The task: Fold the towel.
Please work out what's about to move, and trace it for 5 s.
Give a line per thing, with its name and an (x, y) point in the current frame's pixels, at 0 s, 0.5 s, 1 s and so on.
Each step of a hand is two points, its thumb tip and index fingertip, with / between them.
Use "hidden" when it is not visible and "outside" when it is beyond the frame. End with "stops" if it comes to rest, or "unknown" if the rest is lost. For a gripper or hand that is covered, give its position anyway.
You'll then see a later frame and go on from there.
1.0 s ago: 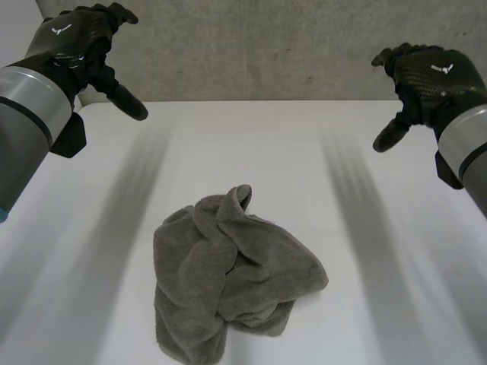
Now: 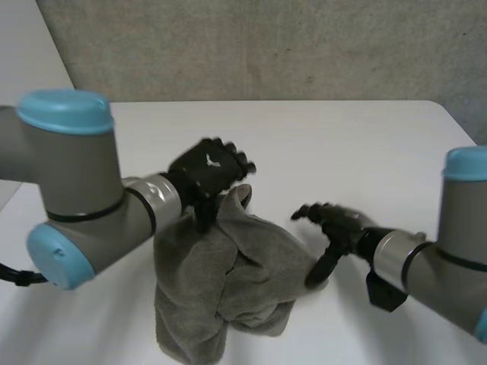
gray towel: (229, 272) (260, 102) (259, 190) (259, 204) (253, 219) (253, 219) (253, 219) (247, 205) (244, 157) (241, 86) (247, 76)
left robot hand: (202, 229)/(253, 169) (177, 69)/(190, 42) (197, 214)/(215, 166) (176, 230)/(207, 166) (164, 204)/(209, 144) (161, 219)/(211, 175) (180, 207)/(208, 186) (164, 176)/(182, 163) outside outside outside
right robot hand: (310, 285)/(293, 217) (345, 79)/(335, 54) (320, 198)/(302, 165) (341, 212)/(310, 163) (328, 206)/(289, 167) (323, 222)/(285, 199) (320, 220)/(295, 202) (359, 175)/(345, 161) outside outside outside

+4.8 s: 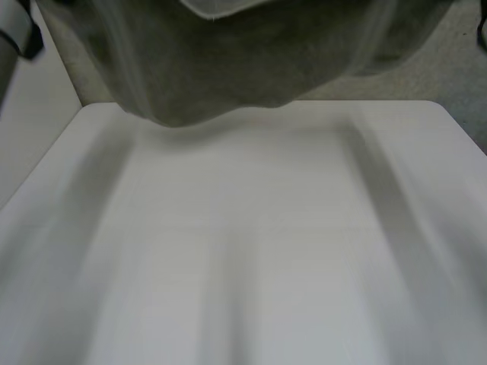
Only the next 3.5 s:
gray towel: (240, 44) (258, 125) (277, 206) (277, 205) (276, 204) (276, 202) (289, 204) (299, 204)
left robot hand: outside outside (107, 193)/(116, 176) (112, 195)/(125, 163) (117, 197)/(133, 151) (122, 199)/(141, 138) (130, 214)/(147, 144) (136, 221)/(152, 150)
right robot hand: outside outside (464, 183)/(454, 169) (448, 184)/(437, 156) (432, 185)/(420, 142) (416, 186)/(403, 129) (434, 219)/(422, 186) (366, 172)/(349, 157)

